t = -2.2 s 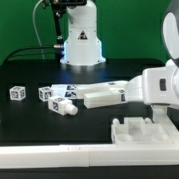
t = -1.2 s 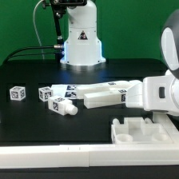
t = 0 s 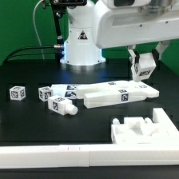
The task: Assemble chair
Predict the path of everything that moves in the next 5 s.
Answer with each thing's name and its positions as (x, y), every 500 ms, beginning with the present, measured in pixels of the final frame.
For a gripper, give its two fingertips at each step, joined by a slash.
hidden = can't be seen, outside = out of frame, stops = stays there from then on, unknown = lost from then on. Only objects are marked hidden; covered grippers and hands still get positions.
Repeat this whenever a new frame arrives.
white chair leg: (143, 67) (151, 81) (158, 84) (164, 105) (164, 111) (163, 117) (163, 120) (162, 120) (163, 120) (165, 120) (165, 121)
gripper: (138, 60)/(152, 58) (146, 68)/(162, 66) (148, 66)/(164, 64) (157, 89)/(172, 88) (156, 97)/(170, 96) (153, 106)/(168, 104) (154, 106)/(169, 104) (151, 115)/outside (152, 115)/outside (157, 114)/(174, 114) (160, 113)/(174, 117)

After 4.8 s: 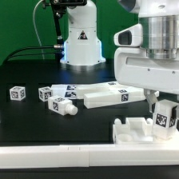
white chair leg: (165, 121) (164, 123) stops
gripper: (158, 113)/(174, 116) (157, 113)/(176, 117) (150, 113)/outside (148, 116)/outside (157, 114)/(173, 113) (157, 113)/(172, 116) (155, 112)/(173, 117) (143, 113)/outside (153, 115)/outside (160, 114)/(177, 114) (161, 112)/(174, 116)

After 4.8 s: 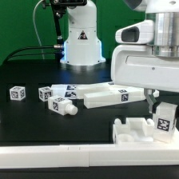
white chair leg: (165, 124) (164, 124) (165, 125) (165, 125) (166, 125) (165, 125) (165, 125) (164, 125) (162, 125) (160, 125) (160, 125)
gripper: (159, 113)/(176, 116) (160, 111)/(170, 116) (150, 110)/outside (151, 115)/outside (160, 115)/(177, 114) (159, 113)/(175, 117) (162, 113)/(170, 119) (168, 113)/(169, 120) (167, 111)/(171, 124) (150, 95)/(156, 105) (139, 96)/(144, 105)

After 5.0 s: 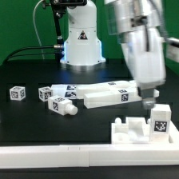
white chair leg: (62, 106) (62, 106) (62, 106) (62, 106) (62, 106) (62, 106) (62, 106) (61, 106) (58, 105) (54, 105) (52, 108)
gripper: (139, 96)/(144, 105) (116, 93)/(118, 100) (83, 92)/(81, 98) (76, 91)/(72, 97) (72, 96)/(63, 104) (74, 96)/(66, 105) (71, 101)/(59, 111) (69, 104)/(61, 111) (65, 105)/(62, 109) (57, 106)/(60, 109) (49, 110)/(58, 109)

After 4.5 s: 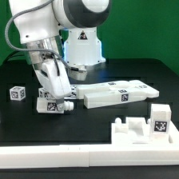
white chair leg: (54, 105) (52, 108) (50, 111) (48, 114) (49, 114) (51, 113) (51, 113) (51, 113) (51, 113) (52, 109) (57, 97)
gripper: (57, 106)/(60, 109) (49, 110)/(58, 109) (47, 111)/(57, 109) (40, 112)/(63, 108) (41, 108)/(67, 104) (36, 102)/(62, 99) (29, 110)/(55, 108) (34, 110)/(59, 115) (35, 112)/(60, 117) (40, 118)/(52, 121) (50, 92)/(63, 93)

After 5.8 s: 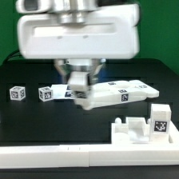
white chair leg: (81, 90) (108, 96) (118, 105) (119, 111) (123, 118) (124, 118) (124, 118) (121, 119) (118, 120) (118, 120) (121, 119)
gripper: (80, 81)/(96, 82) (95, 78)/(112, 77) (110, 92)/(127, 92) (113, 100)/(130, 100) (115, 106)/(132, 106) (116, 106)/(133, 107) (103, 105)/(141, 105) (98, 108)/(136, 110) (108, 109)/(124, 110) (116, 107)/(128, 111) (130, 107)/(134, 112)

